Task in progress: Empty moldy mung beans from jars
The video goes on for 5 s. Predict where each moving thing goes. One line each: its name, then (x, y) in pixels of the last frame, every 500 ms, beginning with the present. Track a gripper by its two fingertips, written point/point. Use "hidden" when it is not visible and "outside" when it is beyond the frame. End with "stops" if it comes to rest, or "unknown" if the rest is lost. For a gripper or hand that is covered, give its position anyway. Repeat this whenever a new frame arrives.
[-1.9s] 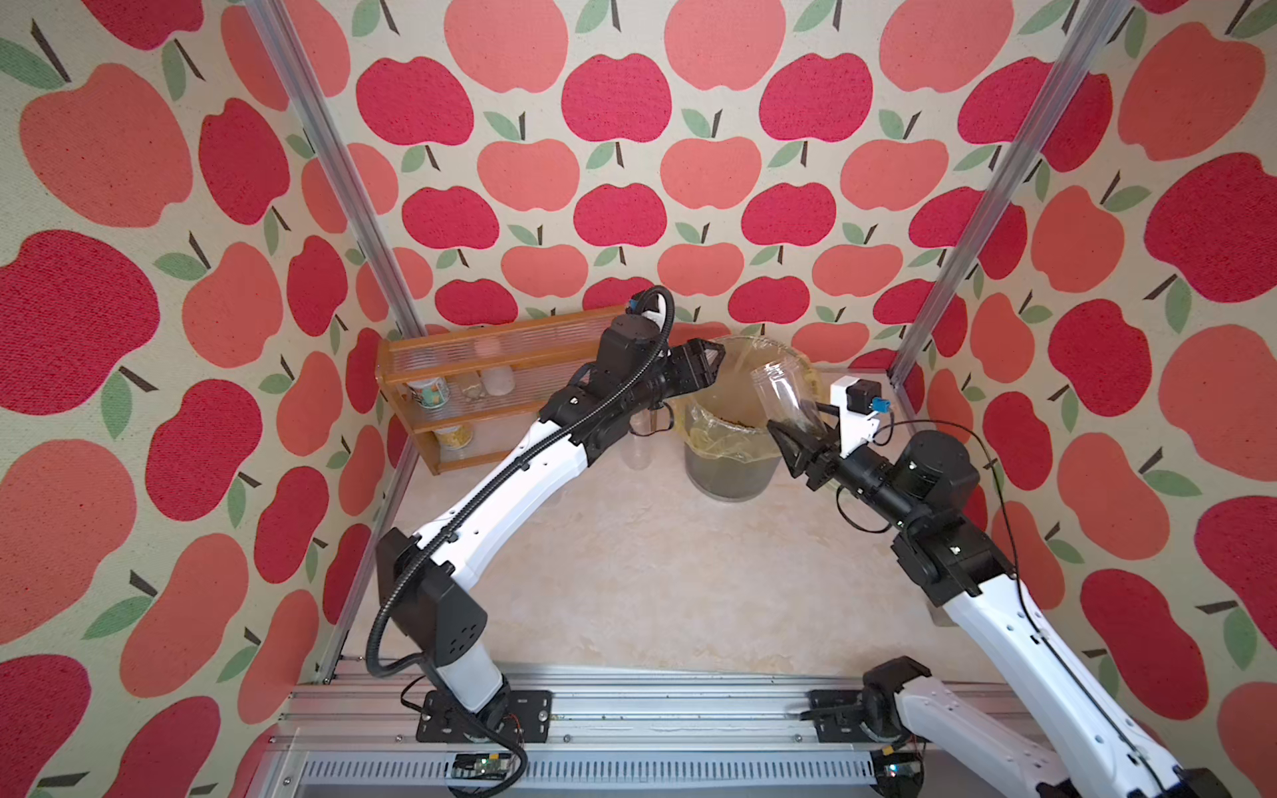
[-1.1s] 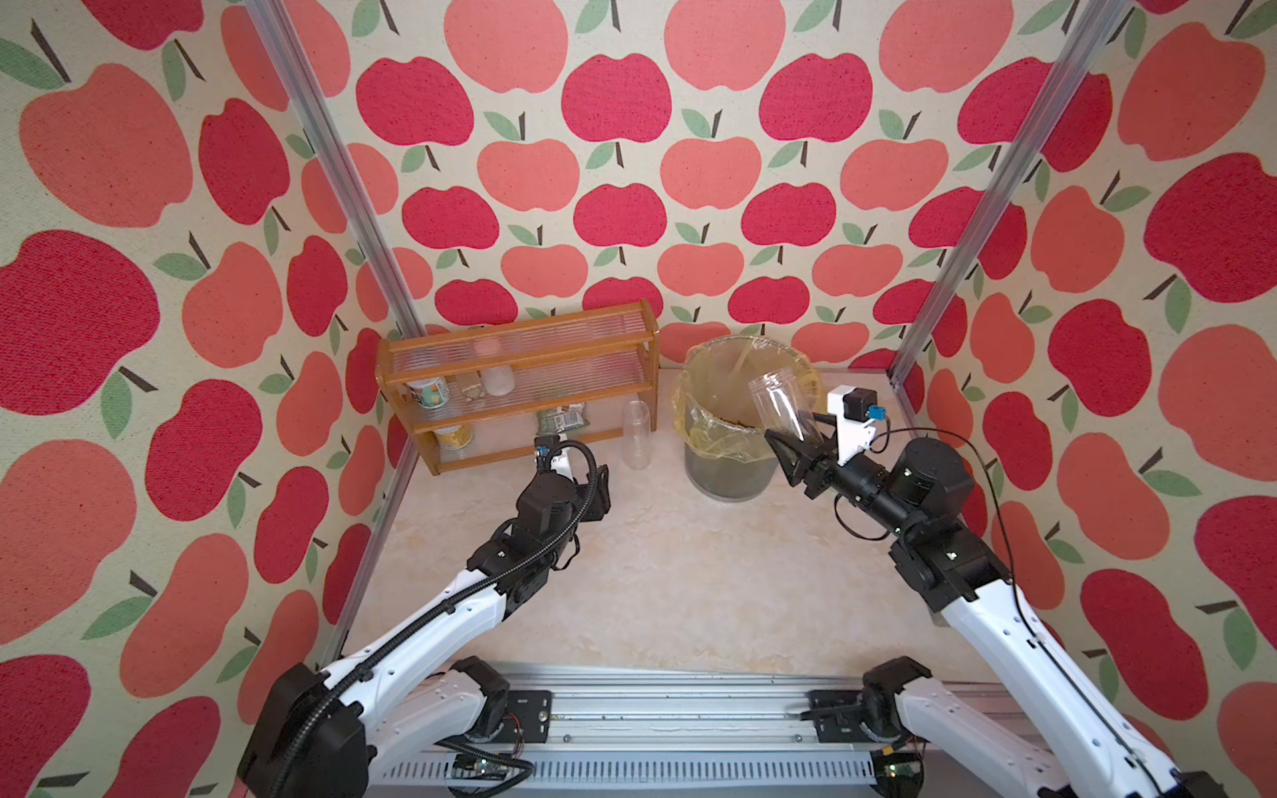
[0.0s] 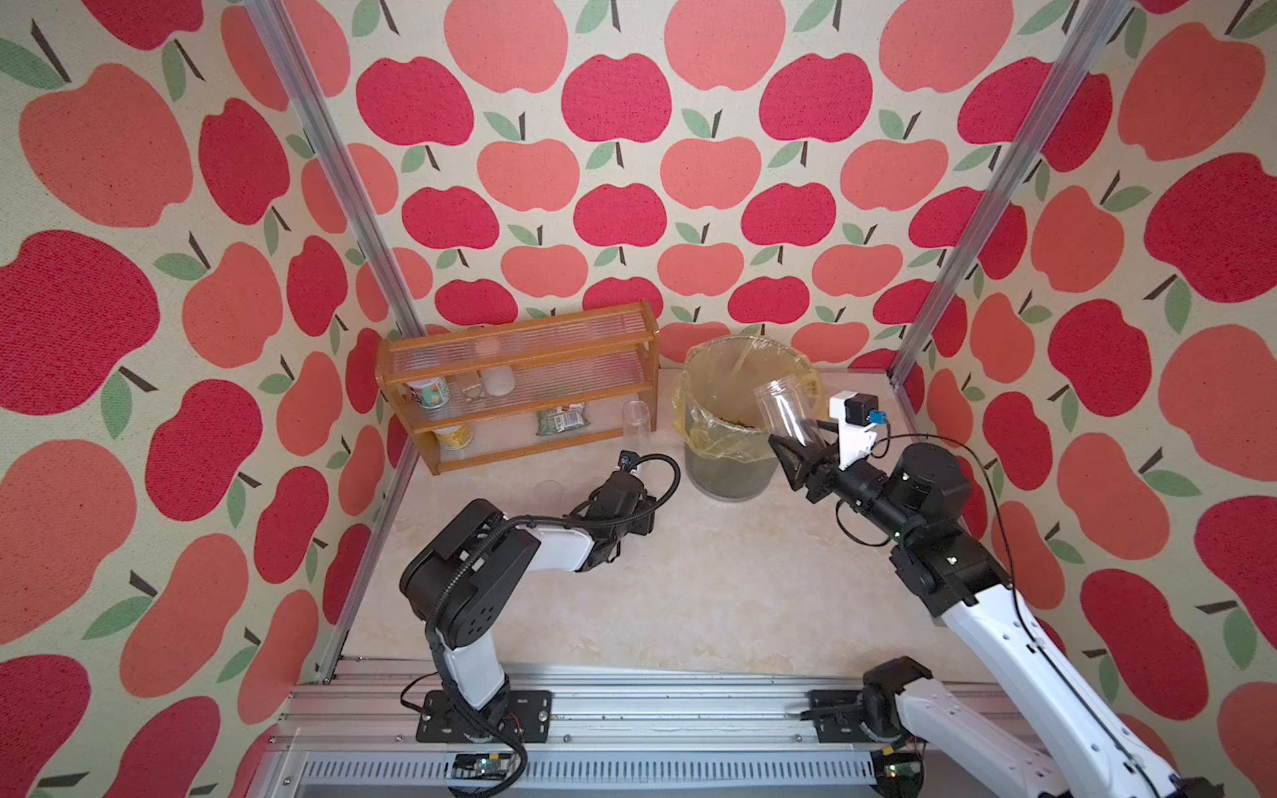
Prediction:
clear plastic jar: (784, 417) (784, 417) (779, 420) (769, 413) (763, 414) (765, 417) (761, 417) (733, 405) (738, 386) (742, 377) (751, 385)
robot's left gripper: (623, 495)/(653, 501) (619, 486)/(657, 493) (631, 456)/(678, 462) (689, 413)/(728, 411) (732, 400)/(768, 398) (759, 397)/(784, 395) (763, 399)/(785, 397) (726, 372)/(745, 362) (735, 358)/(751, 347) (737, 350)/(751, 338) (749, 364)/(762, 350)
robot's right gripper: (772, 437)/(801, 422) (771, 438)/(800, 424) (769, 441)/(797, 426) (758, 436)/(785, 419) (744, 438)/(766, 418) (746, 441)/(768, 419) (748, 444)/(773, 420) (759, 453)/(797, 409) (737, 429)/(771, 389) (735, 421)/(766, 380) (738, 411)/(771, 368)

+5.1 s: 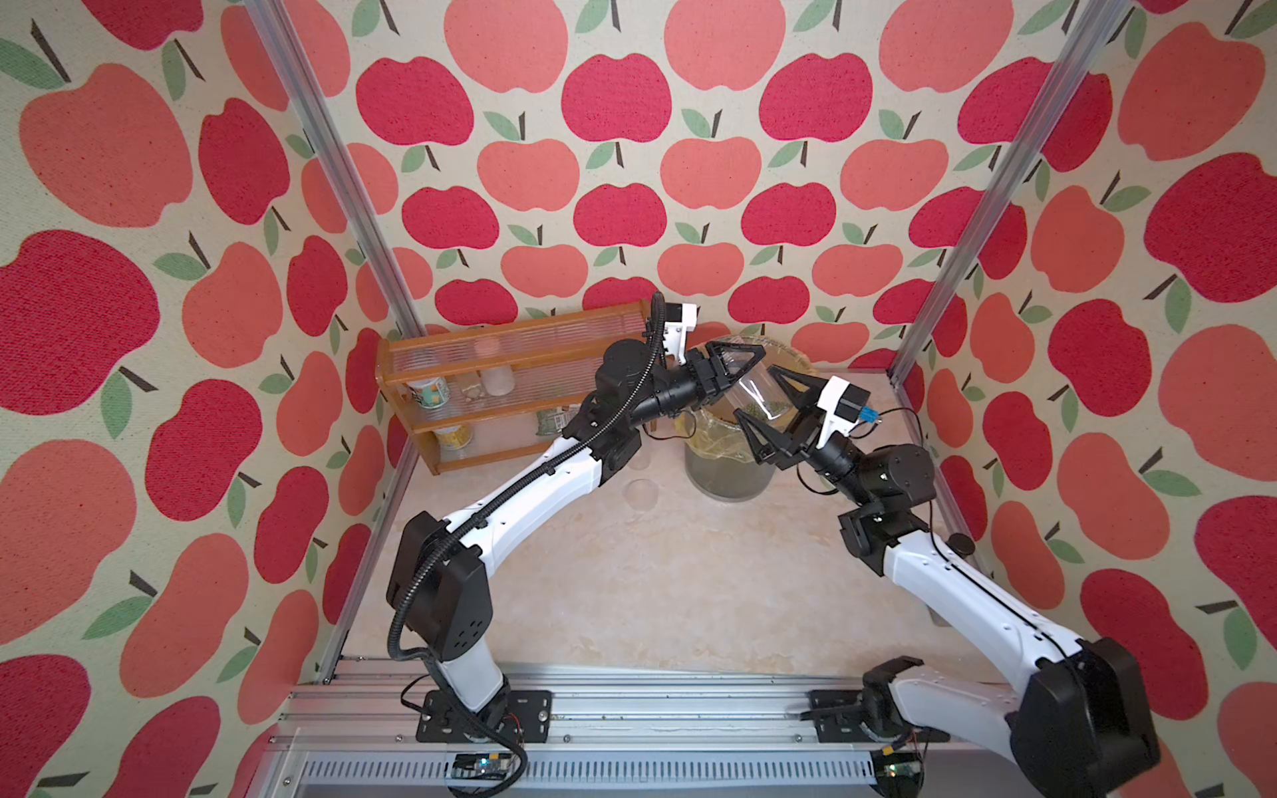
clear plastic jar: (752, 387) (750, 385) (755, 380) (760, 375) (767, 370) (778, 369) (780, 370) (772, 377) (765, 377) (774, 369) (779, 364)
robot's left gripper: (750, 365)/(763, 351) (751, 360)/(762, 347) (752, 359)/(762, 344) (748, 352)/(757, 336) (756, 356)/(772, 335) (752, 357)/(775, 333) (697, 343)/(738, 330) (639, 371)/(691, 372) (621, 389)/(674, 391) (617, 388)/(666, 389) (630, 392)/(671, 388)
robot's right gripper: (737, 410)/(770, 368) (736, 405)/(769, 366) (739, 398)/(767, 363) (738, 386)/(762, 358) (757, 380)/(781, 359) (776, 381)/(802, 365) (778, 381)/(805, 372) (760, 376)/(791, 369) (751, 385)/(782, 375) (770, 372)/(803, 361) (771, 385)/(803, 376)

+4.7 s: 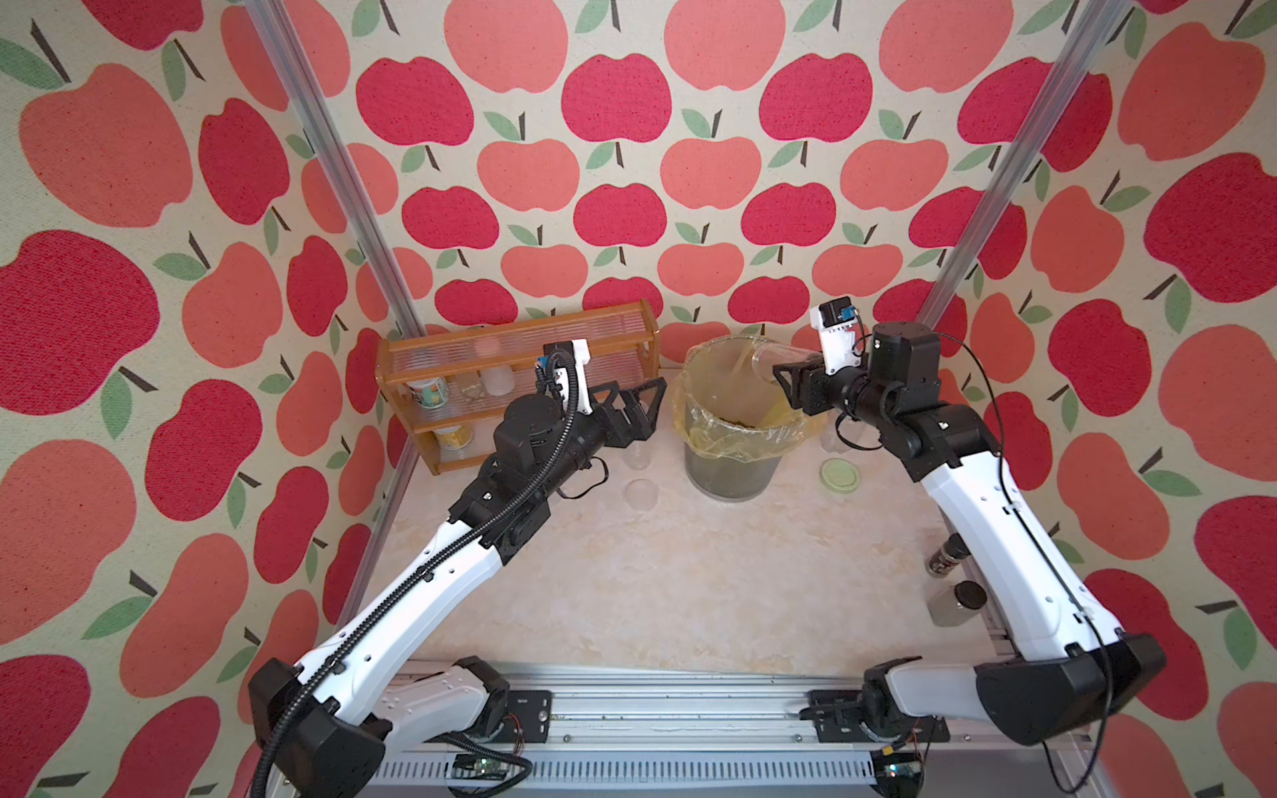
clear plastic jar: (780, 367) (778, 362) (776, 359) (767, 366) (741, 365) (739, 361) (735, 366) (732, 373) (736, 374) (739, 379) (717, 388)
robot's left gripper: (620, 385)/(664, 383) (632, 390)/(674, 387) (638, 386)/(678, 384) (654, 376)/(687, 370) (699, 384)/(720, 375) (709, 372)/(727, 366) (716, 363)/(732, 358) (721, 358)/(733, 352) (730, 352)/(743, 348) (732, 353)/(744, 349) (725, 369)/(742, 370)
robot's right gripper: (776, 368)/(810, 358) (776, 373)/(808, 365) (767, 368)/(798, 359) (764, 372)/(790, 363) (739, 375)/(763, 352) (733, 386)/(755, 359) (736, 383)/(758, 356) (722, 397)/(739, 368) (725, 392)/(745, 363) (726, 392)/(746, 363) (717, 407)/(749, 363)

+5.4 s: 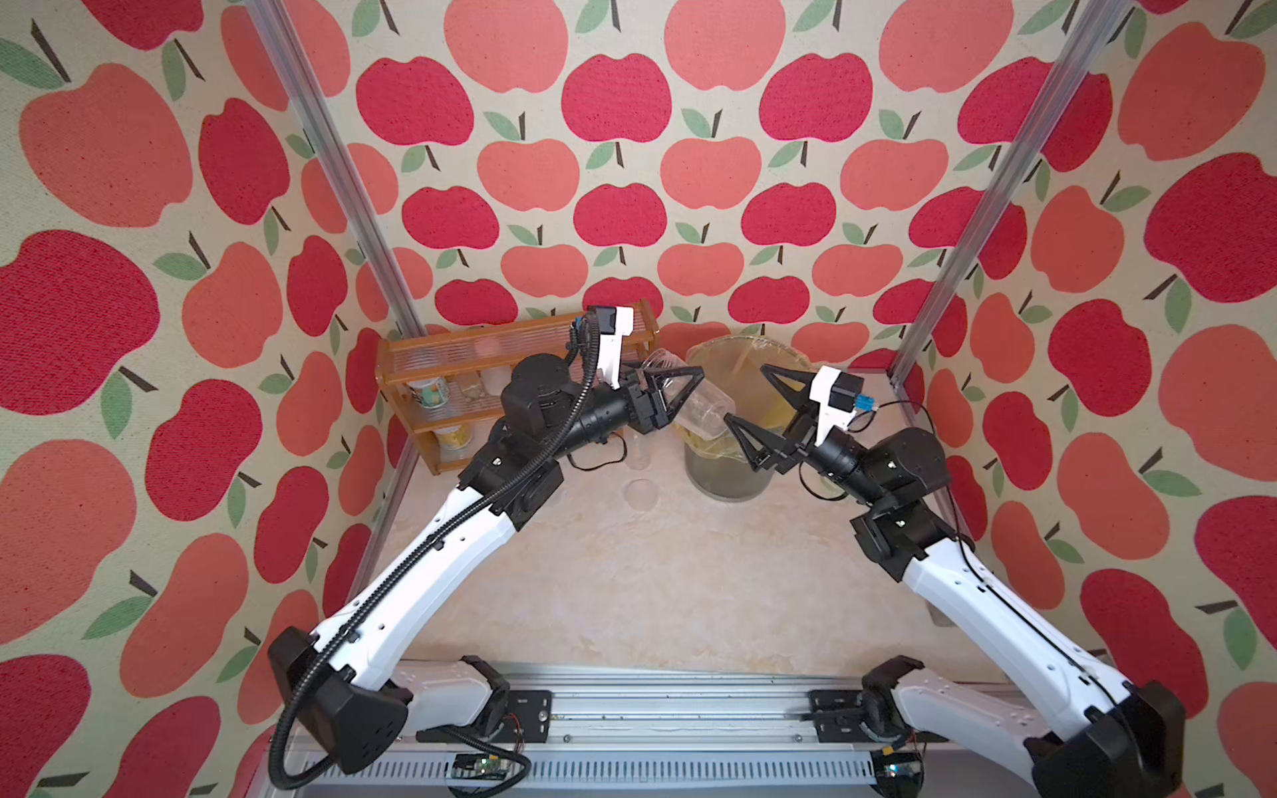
clear plastic jar: (686, 395) (634, 420) (581, 445) (594, 454) (608, 463) (617, 468) stops
robot's left gripper: (676, 365)/(701, 372) (581, 400)/(616, 406) (568, 442)/(601, 442) (582, 459)/(612, 460) (595, 456)/(624, 456) (590, 455)/(620, 454) (603, 455)/(639, 456) (593, 449)/(641, 449) (543, 425)/(598, 422) (459, 477)/(516, 460) (434, 502)/(486, 481)
robot's right gripper: (727, 415)/(762, 368) (746, 445)/(787, 404) (764, 467)/(810, 428) (763, 478)/(808, 443) (761, 484)/(806, 449) (765, 482)/(811, 450) (769, 482)/(816, 451) (774, 481)/(821, 451) (820, 462)/(878, 460) (840, 492)/(896, 503) (831, 477)/(883, 483)

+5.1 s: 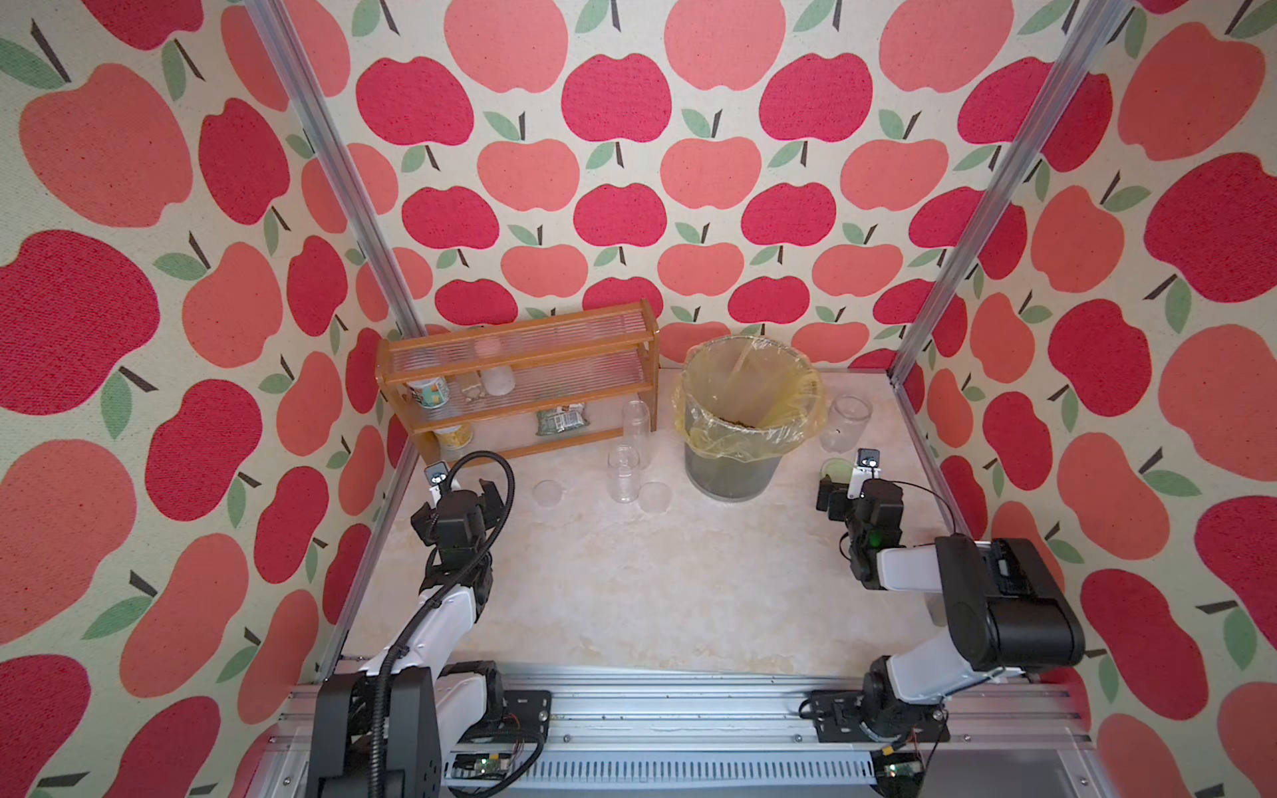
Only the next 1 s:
robot's left gripper: (429, 505)/(480, 484) (444, 502)/(492, 484) (466, 491)/(514, 481)

